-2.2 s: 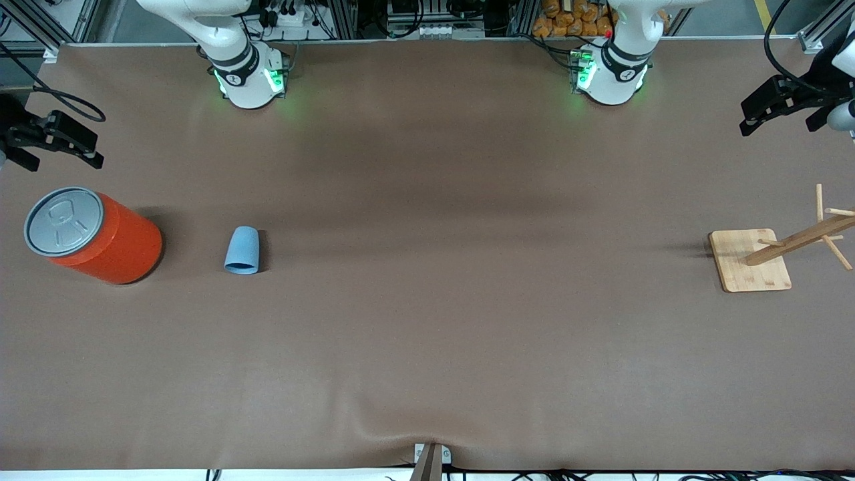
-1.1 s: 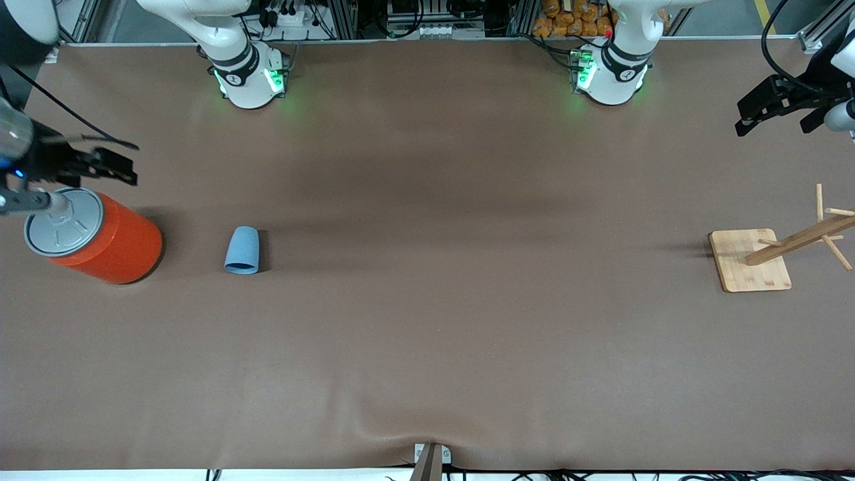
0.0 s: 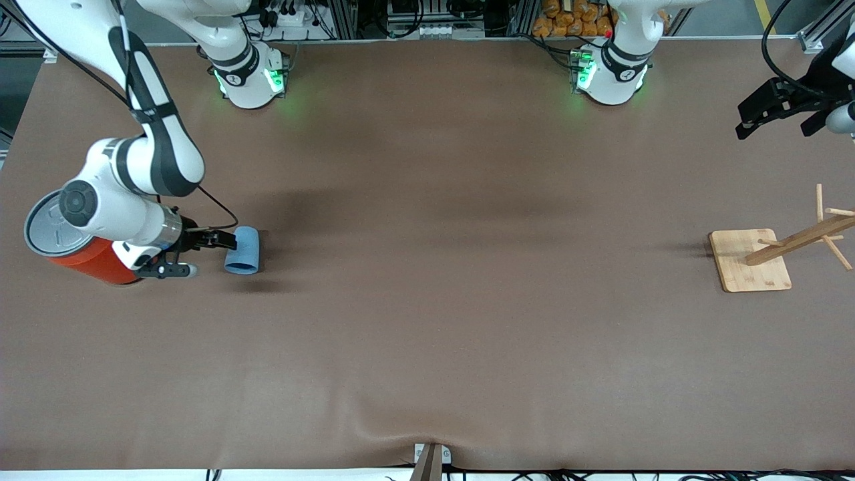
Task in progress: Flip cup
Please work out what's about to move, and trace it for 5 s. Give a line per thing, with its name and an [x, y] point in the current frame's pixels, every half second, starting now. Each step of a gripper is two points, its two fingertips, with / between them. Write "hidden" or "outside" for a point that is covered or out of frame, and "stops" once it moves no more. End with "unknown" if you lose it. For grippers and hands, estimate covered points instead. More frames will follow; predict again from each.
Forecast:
blue cup: [242, 250] [243, 250] [244, 249] [251, 247] [335, 239] [413, 228] [452, 213] [464, 210] stops
robot's left gripper: [741, 135]/[801, 132] [741, 135]/[801, 132] [749, 136]/[809, 132] [753, 135]/[813, 131] [758, 135]/[819, 132] [758, 134]/[819, 132] [755, 135]/[816, 132] [756, 136]/[815, 134] [757, 136]/[816, 134] [701, 165]/[749, 167] [634, 209]/[667, 210]
robot's right gripper: [199, 246]/[232, 246] [211, 255]/[244, 254] [224, 259]/[254, 257] [230, 258]/[259, 253] [329, 255]/[358, 237] [427, 245]/[439, 216] [472, 221]/[472, 194] [470, 227]/[473, 202] stops

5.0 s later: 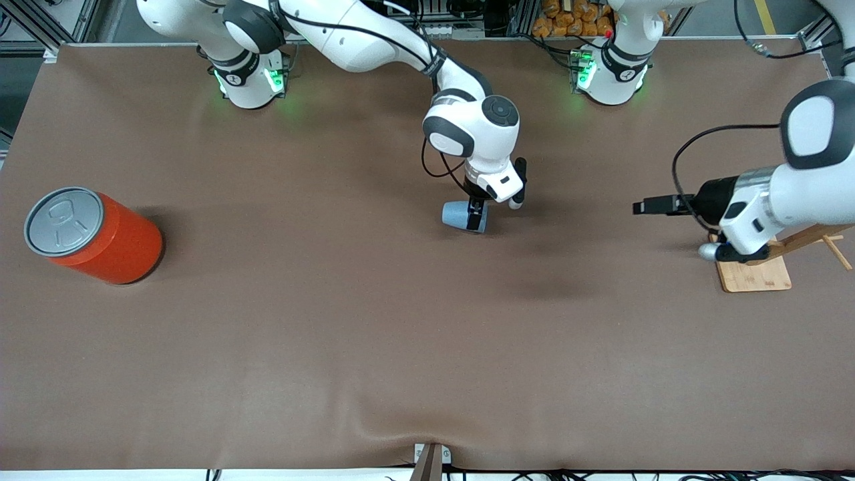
robot's left gripper: [634, 209]/[667, 210] [590, 216]/[610, 214] [565, 218]/[578, 222] [538, 211]/[545, 220] [505, 212]/[513, 220] [495, 212]/[500, 219] [487, 212]/[493, 219] [480, 212]/[486, 219] [477, 212]/[482, 217] [476, 212]/[479, 215] [473, 214]/[474, 215]
robot's right gripper: [469, 228]/[473, 199] [453, 213]/[464, 181] [336, 263]/[368, 229] [238, 295]/[279, 268] [171, 264]/[220, 257] [70, 177]/[122, 183] [66, 158]/[120, 165] [67, 160]/[121, 167] [63, 162]/[119, 166] stops

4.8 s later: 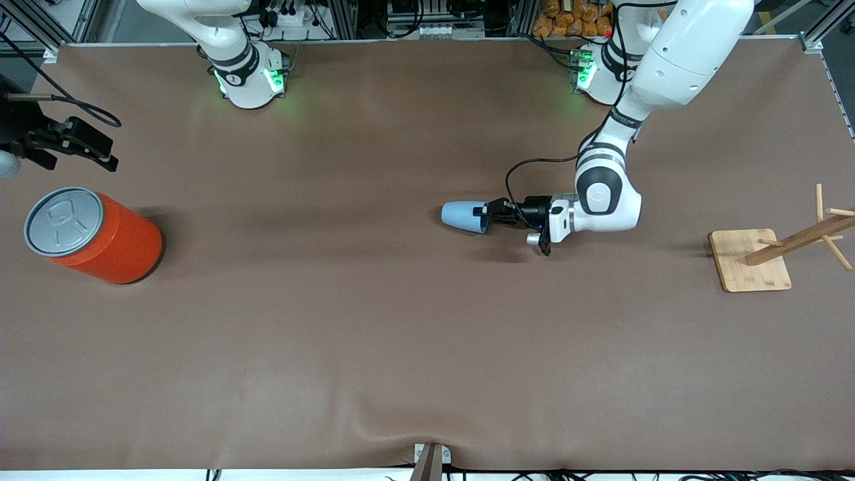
blue cup: [465, 215] [468, 228] [503, 236] [577, 245] [634, 252] [647, 258] [643, 263] [638, 268] stops
robot's left gripper: [473, 212]/[473, 213] [476, 223]/[476, 224] [503, 233]/[504, 233] [571, 236]/[573, 237] [636, 246]/[638, 247] [638, 253]/[640, 253] [630, 263]/[632, 264] [630, 266]/[632, 266] [625, 266]/[638, 267] [635, 257]/[675, 259] [698, 244]/[745, 243]

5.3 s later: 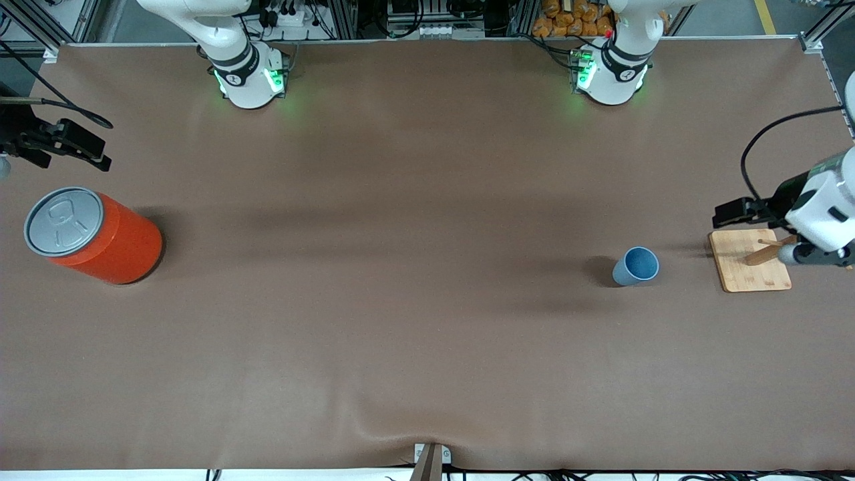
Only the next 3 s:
robot's left gripper: [717, 224]/[767, 224] [734, 191]/[793, 191] [731, 177]/[790, 174] [739, 177]/[799, 174] [728, 163]/[788, 160] [716, 147]/[775, 142] [726, 145]/[785, 142]

